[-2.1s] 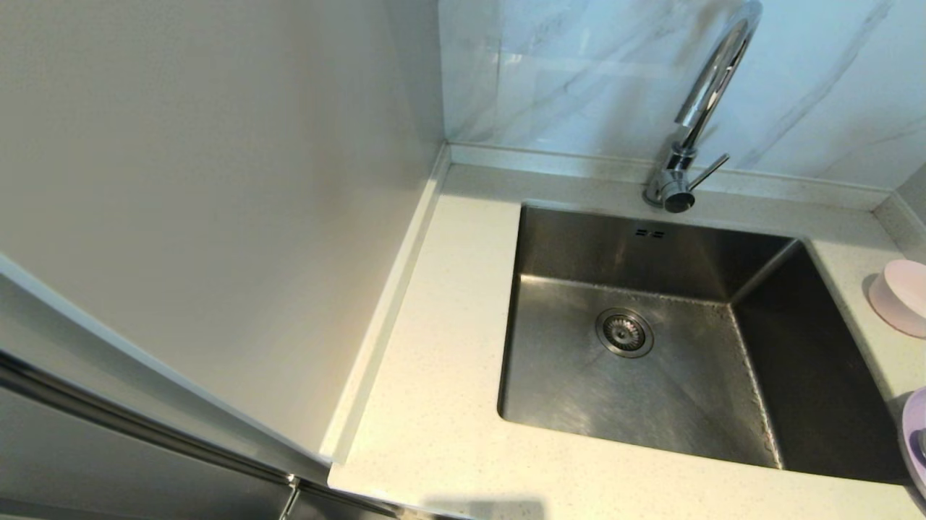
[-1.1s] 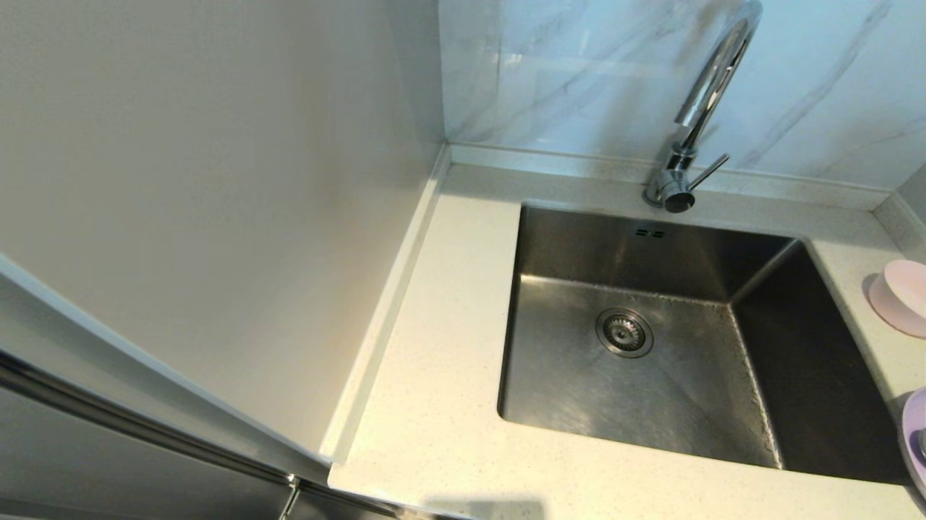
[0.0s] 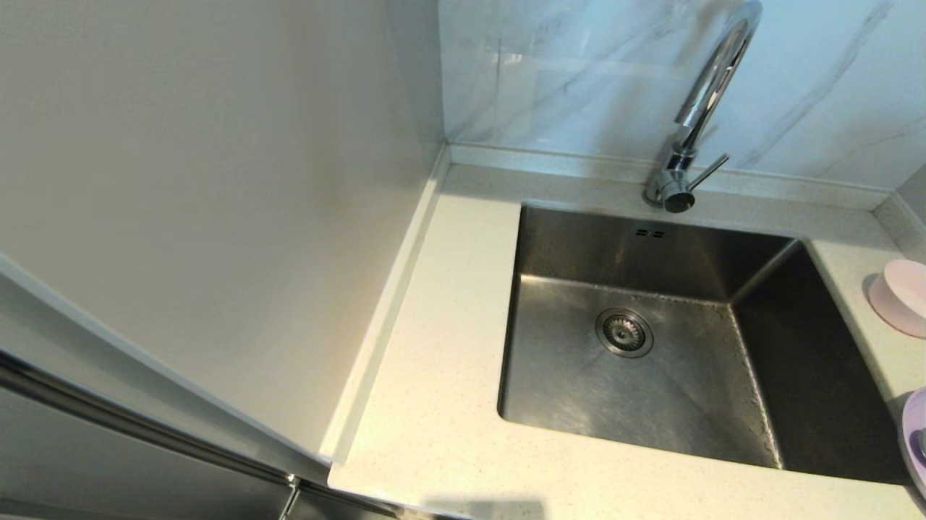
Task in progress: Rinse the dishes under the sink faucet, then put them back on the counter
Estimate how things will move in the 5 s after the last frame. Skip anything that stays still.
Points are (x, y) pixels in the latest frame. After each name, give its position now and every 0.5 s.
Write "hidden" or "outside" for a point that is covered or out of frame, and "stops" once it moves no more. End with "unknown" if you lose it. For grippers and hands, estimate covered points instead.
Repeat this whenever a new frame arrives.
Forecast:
robot's right gripper: outside outside outside outside outside outside outside outside (843, 153) (804, 156) (782, 128)

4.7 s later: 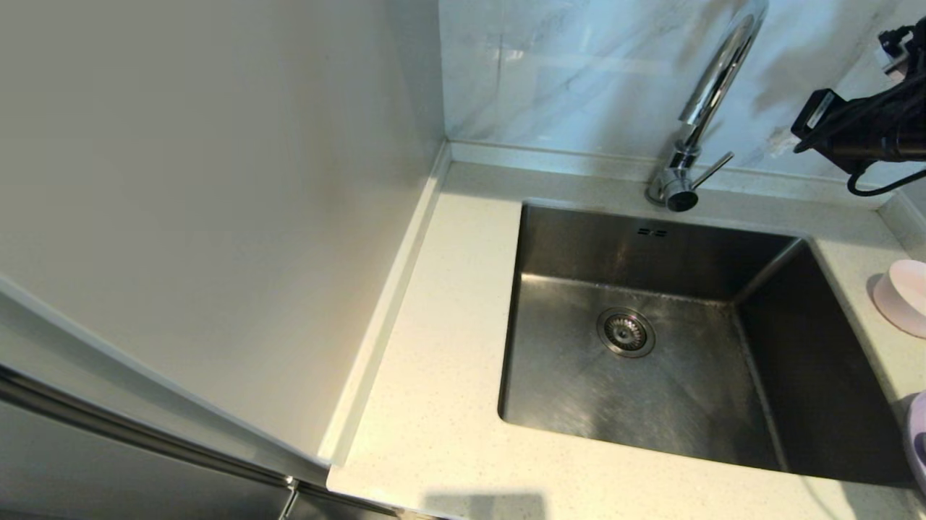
robot's right gripper: (794, 139) (763, 119) (742, 142) (740, 154) (742, 166) (749, 164) (819, 112) (920, 213) outside outside outside

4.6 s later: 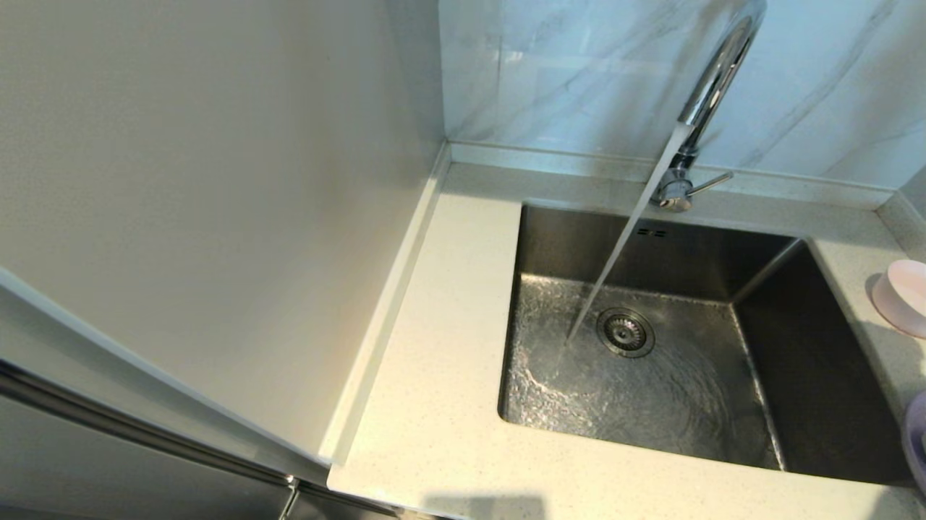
pink bowl: (910, 299) (910, 299) (910, 299) (913, 298) (913, 295) (902, 287) (861, 277) (782, 315) (750, 359) (680, 295) (663, 257)
robot's right gripper: outside outside outside (907, 287) (901, 293) (890, 295) (856, 293) (809, 342) (770, 364) (658, 289) (639, 257)

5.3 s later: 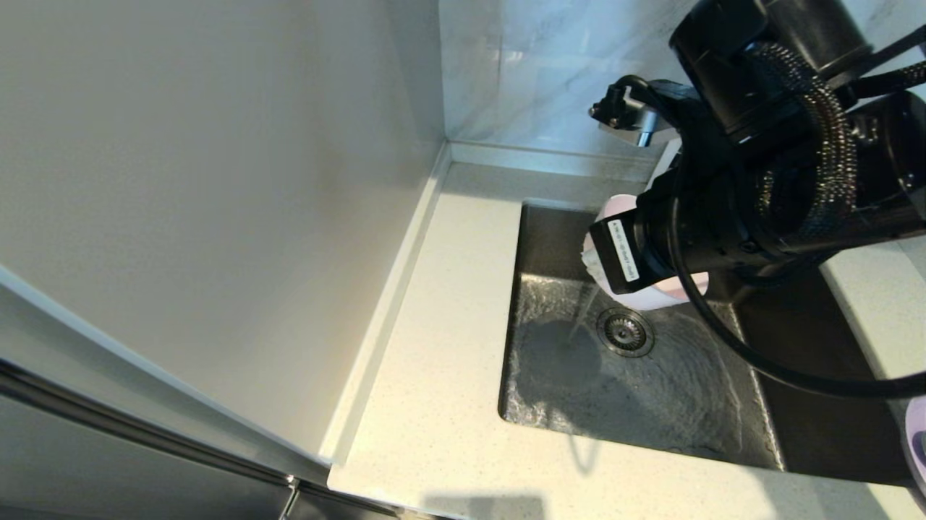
pink bowl: (645, 254) (596, 247) (619, 218) (714, 237) (787, 251) (798, 247) (787, 223) (781, 206) (782, 208) (766, 206) (745, 199)
robot's right gripper: (611, 255) (572, 237) (600, 216) (687, 206) (785, 244) (795, 210) (798, 180) (802, 145) (810, 159) (795, 160) (772, 151)

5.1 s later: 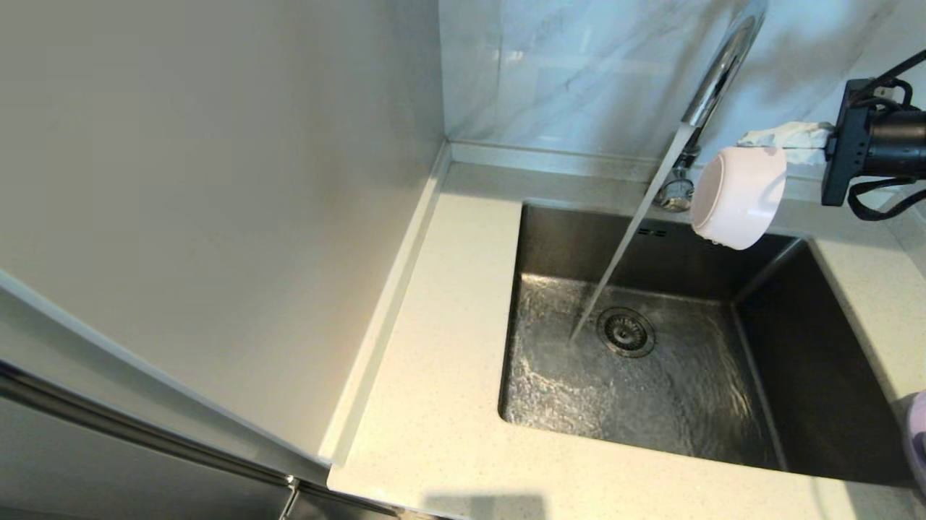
pink bowl: (738, 196) (709, 203) (699, 201) (750, 189) (809, 188) (852, 234) (884, 248) (904, 271) (904, 278) (903, 283) (901, 287)
robot's right gripper: (764, 150) (732, 155) (716, 158) (777, 151) (819, 166) (849, 249) (880, 262) (898, 282) (903, 292) (918, 271) outside

